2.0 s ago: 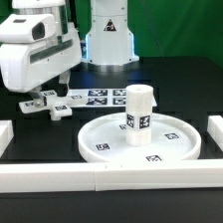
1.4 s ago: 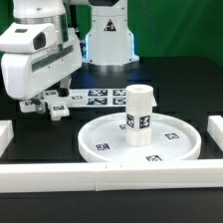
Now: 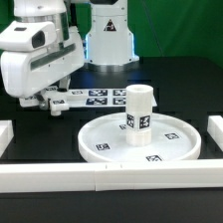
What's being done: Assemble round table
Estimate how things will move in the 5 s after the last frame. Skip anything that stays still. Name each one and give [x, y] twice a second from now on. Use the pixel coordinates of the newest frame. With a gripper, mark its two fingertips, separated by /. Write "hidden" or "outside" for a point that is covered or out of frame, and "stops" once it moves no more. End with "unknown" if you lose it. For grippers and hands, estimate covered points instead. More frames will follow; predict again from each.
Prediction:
white cross-shaped table base: [55, 99] [72, 63] [130, 65] [128, 66] [135, 63] [137, 66] [138, 70] [140, 76] [139, 78] stops
gripper: [47, 107]/[60, 99] [66, 68]/[82, 61] [118, 70]/[136, 62] [118, 72]/[137, 65] [125, 70]/[144, 63] [126, 75]/[145, 67] [129, 78]/[147, 70] [131, 84]/[149, 76] [129, 86]/[147, 78] stops

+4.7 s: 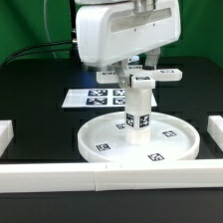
white cross-shaped table base: [139, 78] [139, 78] [140, 78] [142, 78] [145, 78] [149, 78] [152, 78] [154, 79] [156, 79] stops
white round tabletop: [139, 140] [139, 140] [139, 140] [143, 140] [146, 140] [150, 139] [153, 138] [154, 140] stops
white cylindrical table leg: [138, 114] [138, 114] [139, 114] [142, 114] [146, 114] [149, 113] [152, 113] [153, 114] stops
gripper: [129, 86]/[147, 78] [126, 86]/[150, 79] [125, 85]/[153, 80] [129, 84]/[158, 82] [132, 84]/[158, 83] [137, 82]/[156, 83] [146, 80]/[157, 84] [152, 79]/[157, 84] [152, 72]/[160, 78] [152, 64]/[167, 68] [154, 61]/[186, 59]

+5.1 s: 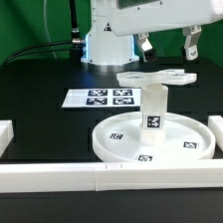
white cross-shaped table base: [156, 79] [156, 79] [156, 79] [156, 79] [155, 79] [155, 79] [155, 79] [155, 79] [153, 80] [152, 80] [151, 80]
gripper: [153, 61]/[187, 59] [147, 68]/[191, 59] [151, 76]/[191, 63] [154, 80]/[182, 65] [158, 82]/[173, 68] [161, 84]/[161, 70] [161, 84]/[149, 72] [160, 85]/[146, 73] [154, 86]/[142, 74] [150, 78]/[148, 76] [147, 77]/[147, 77]

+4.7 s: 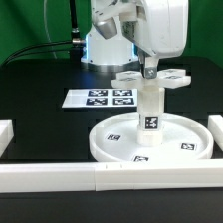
white cross-shaped table base: [152, 80] [150, 80] [151, 80] [151, 80] [151, 80] [153, 80] [154, 80] [156, 80] stops
white cylindrical table leg: [151, 116] [151, 116] [151, 116] [151, 116] [151, 116] [152, 116] [154, 116] stops
gripper: [149, 77]/[148, 76] [146, 77]/[146, 77] [147, 77]/[142, 72] [145, 80]/[147, 70] [141, 79]/[148, 70] [136, 79]/[151, 71] [140, 78]/[156, 71] [145, 75]/[162, 68] [145, 76]/[162, 69] [146, 83]/[164, 74] [146, 87]/[164, 78]

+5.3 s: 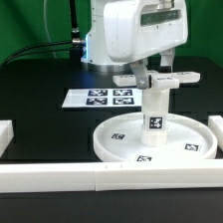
gripper: [147, 87]/[163, 78] [146, 86]/[159, 80] [143, 85]/[164, 80] [142, 85]/[169, 81] [142, 84]/[171, 81] [145, 83]/[172, 80] [147, 81]/[169, 80] [149, 80]/[163, 80] [157, 76]/[159, 79] [158, 77]/[154, 80] [161, 67]/[157, 71]

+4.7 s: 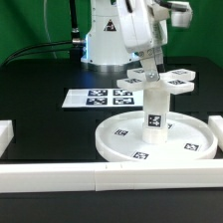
gripper: [160, 72]/[156, 76] [160, 68]/[158, 71] [157, 71]/[181, 69] [152, 72]/[186, 66] [157, 75]/[201, 67] [156, 77]/[198, 67] [164, 74]/[197, 67] [167, 74]/[186, 69] [174, 75]/[180, 70] [173, 74]/[172, 70] [184, 72]/[171, 69]

